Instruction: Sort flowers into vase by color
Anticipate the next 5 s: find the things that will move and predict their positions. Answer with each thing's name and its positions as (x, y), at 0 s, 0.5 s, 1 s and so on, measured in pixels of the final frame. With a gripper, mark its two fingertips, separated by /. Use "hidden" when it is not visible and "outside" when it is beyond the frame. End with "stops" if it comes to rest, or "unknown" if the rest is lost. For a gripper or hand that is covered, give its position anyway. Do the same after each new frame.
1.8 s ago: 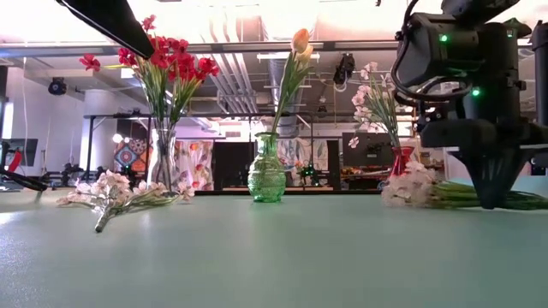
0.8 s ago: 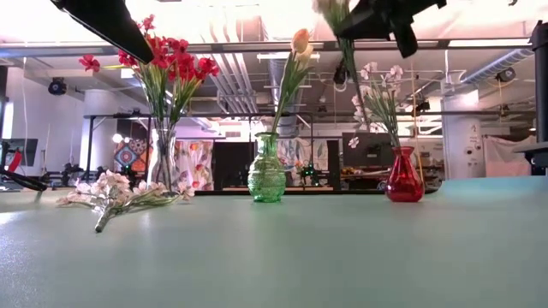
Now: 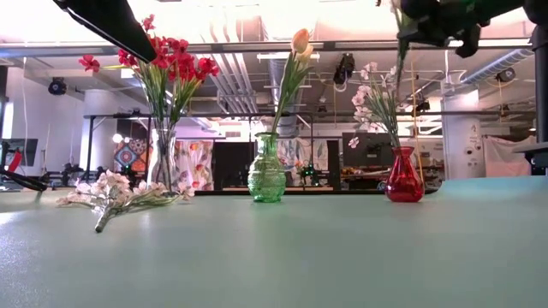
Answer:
white flower bunch with green leaves: (402, 19) (404, 36) (403, 46) (401, 55) (399, 65) (392, 73) (384, 81) (377, 86) stops
robot's left gripper: (150, 61)/(154, 59) (152, 62)/(158, 61) (153, 62)/(158, 61) (153, 62)/(158, 61) (153, 62)/(158, 61) (153, 62)/(158, 61) (147, 68)/(151, 65) (108, 87)/(100, 76) (72, 100)/(80, 87) (56, 152)/(91, 145) (83, 193)/(125, 193)
robot's right gripper: (399, 38)/(400, 38) (401, 57)/(402, 57) (396, 67)/(398, 68) (396, 70)/(399, 70) (395, 79)/(398, 80) (392, 81)/(400, 83) (393, 75)/(413, 81) (400, 93)/(419, 100) (402, 91)/(421, 99) (407, 99)/(426, 111) (409, 102)/(426, 113)

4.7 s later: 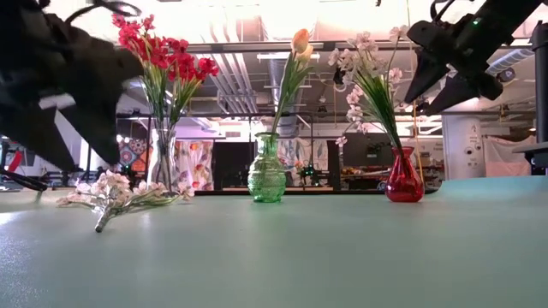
white flower bunch with green leaves: (118, 196) (118, 196) (118, 196) (155, 195) (170, 166) (205, 61) hidden hidden hidden (222, 3) (395, 18)
robot's left gripper: (73, 167)/(113, 162) (88, 201)/(131, 201) (101, 215)/(135, 216) (116, 215)/(117, 215) (103, 185)/(103, 185) (170, 33)/(170, 33) outside outside outside outside outside
robot's right gripper: (408, 102)/(426, 113) (410, 102)/(426, 113) (412, 99)/(427, 111) (414, 97)/(428, 110) (428, 88)/(439, 105) (422, 43)/(422, 73) outside outside outside outside (398, 28)/(399, 29)

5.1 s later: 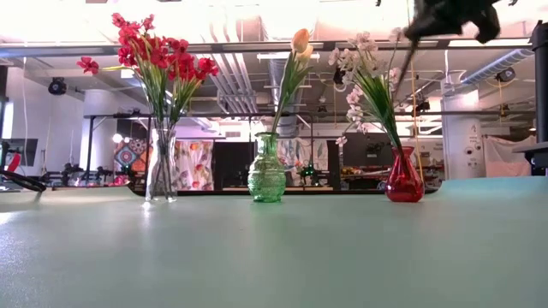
white flower bunch with green leaves: (420, 21) (427, 30) (424, 38) (416, 47) (413, 53) (411, 57) (410, 72) (407, 76) (411, 73) stops
robot's right gripper: (406, 35)/(407, 35) (417, 44)/(418, 45) (417, 55)/(418, 55) (406, 68)/(408, 68) (402, 73)/(405, 74) (399, 76)/(408, 77) (395, 91)/(411, 92) (408, 106)/(431, 107) (435, 108)/(456, 111) (445, 83)/(459, 92) (454, 29)/(449, 52)

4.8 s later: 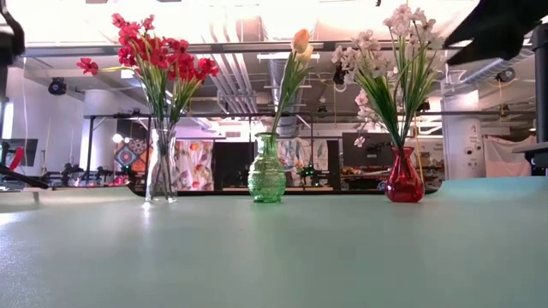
robot's left gripper: outside outside outside (90, 8)/outside (101, 27)/(79, 12) (101, 30)/(79, 17) (103, 29)/(84, 17) (107, 41)/(89, 25) stops
robot's right gripper: (446, 48)/(450, 65) (479, 20)/(456, 52) outside/(446, 24) outside/(431, 32) (445, 19)/(423, 47) (452, 33)/(430, 56) (447, 63)/(428, 78) stops

